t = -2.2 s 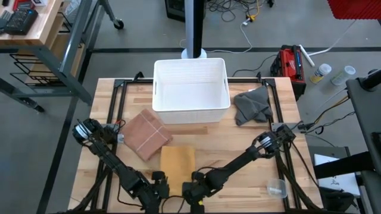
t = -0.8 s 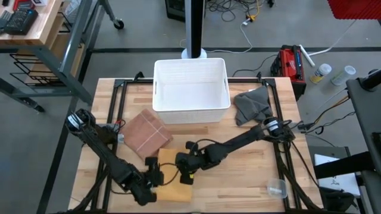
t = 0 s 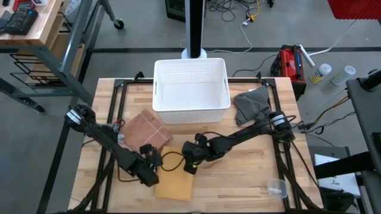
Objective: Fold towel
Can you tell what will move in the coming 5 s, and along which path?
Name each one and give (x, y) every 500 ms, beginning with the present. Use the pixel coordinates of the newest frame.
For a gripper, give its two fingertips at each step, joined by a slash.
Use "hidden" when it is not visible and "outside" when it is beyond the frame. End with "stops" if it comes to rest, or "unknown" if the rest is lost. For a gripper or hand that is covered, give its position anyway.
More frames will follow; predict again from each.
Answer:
yellow towel: (175, 174) (176, 174) (177, 174) (176, 174) (176, 175) (181, 175) (187, 175) (193, 174) (192, 164) (191, 153) (189, 152)
pink checked towel: (145, 135) (145, 135) (145, 135) (145, 135) (145, 135) (145, 134) (145, 134) (145, 134) (145, 134) (149, 136) (155, 143)
left gripper: (160, 166)/(158, 159) (162, 172)/(160, 166) (164, 179)/(162, 174) (165, 181)/(163, 177) (166, 181)/(164, 177) (164, 179)/(162, 173) (162, 175)/(158, 168) (159, 153)/(154, 145) (149, 131)/(146, 127) (152, 134)/(150, 131) (150, 144)/(147, 140)
right gripper: (190, 163)/(193, 154) (192, 167)/(195, 159) (194, 172)/(196, 165) (189, 176)/(191, 170) (180, 178)/(181, 175) (184, 178)/(185, 176) (192, 177)/(193, 174) (196, 172)/(197, 170) (193, 159)/(194, 157) (191, 148)/(191, 146) (189, 147)/(189, 145)

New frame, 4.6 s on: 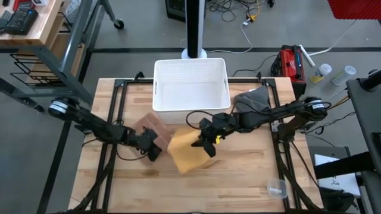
yellow towel: (190, 150) (188, 153) (186, 155) (174, 157) (162, 163) (166, 170) (167, 171) (167, 171) (167, 171) (167, 168) (167, 165)
pink checked towel: (150, 137) (156, 145) (162, 154) (164, 157) stops
left gripper: (153, 136)/(151, 133) (149, 146)/(146, 141) (145, 156)/(141, 150) (142, 152)/(140, 147) (144, 147)/(143, 145) (144, 153)/(144, 150) (143, 158)/(142, 154) (142, 160)/(140, 152) (151, 161)/(146, 150) (161, 160)/(149, 147) (158, 156)/(148, 147)
right gripper: (191, 146)/(191, 144) (189, 147)/(189, 145) (186, 148)/(186, 146) (174, 151)/(174, 150) (164, 160)/(164, 158) (171, 170)/(170, 168) (173, 170)/(173, 169) (174, 171)/(173, 169) (174, 171)/(173, 169) (172, 171)/(171, 169) (171, 166)/(171, 164)

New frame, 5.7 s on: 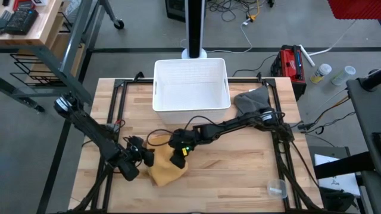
yellow towel: (166, 160) (166, 163) (177, 164) (195, 164) (201, 162) (205, 160) (207, 160) (207, 161) (205, 164) (203, 165) (201, 165)
pink checked towel: (164, 157) (164, 157) (164, 157) (164, 157) (164, 157) (164, 157) (164, 157) (164, 157) (157, 154) (148, 150) (146, 150)
left gripper: (154, 151)/(147, 146) (152, 156)/(147, 151) (151, 156)/(147, 151) (151, 154)/(147, 149) (154, 158)/(151, 152) (159, 162)/(157, 158) (164, 168)/(161, 163) (172, 172)/(169, 168) (173, 168)/(171, 165) (166, 160)/(161, 155) (171, 165)/(163, 155)
right gripper: (170, 160)/(170, 158) (170, 162)/(169, 160) (179, 162)/(179, 160) (195, 161)/(194, 159) (201, 159)/(201, 157) (205, 157)/(205, 155) (215, 155)/(213, 148) (219, 157)/(217, 148) (215, 163)/(214, 154) (215, 165)/(215, 156) (213, 167)/(213, 157)

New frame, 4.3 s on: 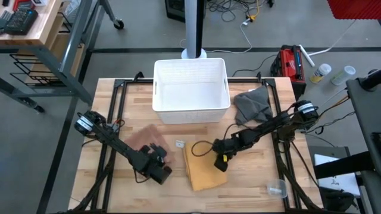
yellow towel: (204, 165) (201, 165) (201, 167) (203, 170) (205, 171) (202, 177) (197, 170) (196, 170) (202, 173) (205, 173) (205, 169)
left gripper: (165, 160)/(162, 158) (167, 160)/(160, 152) (180, 169)/(173, 159) (188, 169)/(181, 159) (185, 168)/(177, 159) (189, 174)/(183, 165) (180, 177)/(173, 165) (179, 178)/(173, 166) (187, 180)/(180, 167) (189, 177)/(183, 164) (191, 174)/(186, 163)
right gripper: (217, 164)/(215, 155) (214, 166)/(214, 157) (212, 167)/(212, 157) (212, 168)/(211, 159) (215, 169)/(214, 160) (207, 172)/(207, 163) (214, 167)/(213, 156) (212, 163)/(211, 153) (213, 167)/(211, 157) (211, 170)/(210, 160) (206, 170)/(205, 160)

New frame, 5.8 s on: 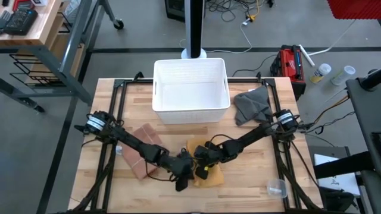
yellow towel: (205, 162) (203, 162) (203, 163) (204, 163) (204, 163) (204, 164) (203, 168) (202, 172) (194, 169) (180, 156) (155, 137)
left gripper: (194, 170)/(190, 160) (188, 179)/(186, 168) (185, 178)/(183, 167) (189, 180)/(187, 171) (190, 173)/(189, 167) (196, 171)/(195, 166) (194, 175)/(194, 170) (192, 179)/(192, 174) (181, 172)/(181, 166) (164, 158)/(164, 152) (148, 141)/(147, 136)
right gripper: (198, 168)/(197, 159) (197, 168)/(197, 158) (195, 169)/(195, 159) (199, 166)/(199, 156) (213, 159)/(213, 149) (216, 160)/(215, 152) (207, 166)/(206, 161) (198, 173)/(197, 171) (191, 168)/(191, 165) (178, 154)/(178, 152) (154, 134)/(154, 132)

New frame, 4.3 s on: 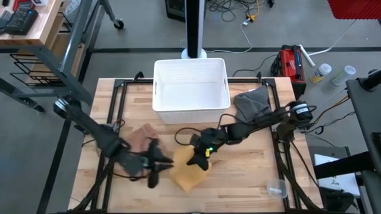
yellow towel: (190, 167) (166, 140) (139, 133) (145, 150) (145, 148) (142, 145) (145, 147) (151, 153) (156, 158) stops
white plastic basket: (191, 90) (191, 90) (188, 91) (190, 94) (198, 96) (198, 100) (197, 103) stops
left gripper: (174, 166)/(173, 161) (150, 145)/(150, 139) (144, 136)/(143, 130) (143, 139)/(143, 133) (143, 139)/(143, 134) (143, 140)/(143, 134) (144, 140)/(144, 134) (145, 140)/(144, 134) (146, 143)/(145, 138) (148, 155)/(145, 150) (145, 156)/(142, 151)
right gripper: (187, 165)/(187, 162) (165, 138)/(165, 136) (138, 128)/(138, 126) (142, 146)/(141, 144) (143, 144)/(143, 142) (140, 140)/(139, 138) (145, 141)/(145, 137) (158, 145)/(156, 139) (172, 150)/(170, 141) (191, 155)/(189, 144) (197, 156)/(195, 145)

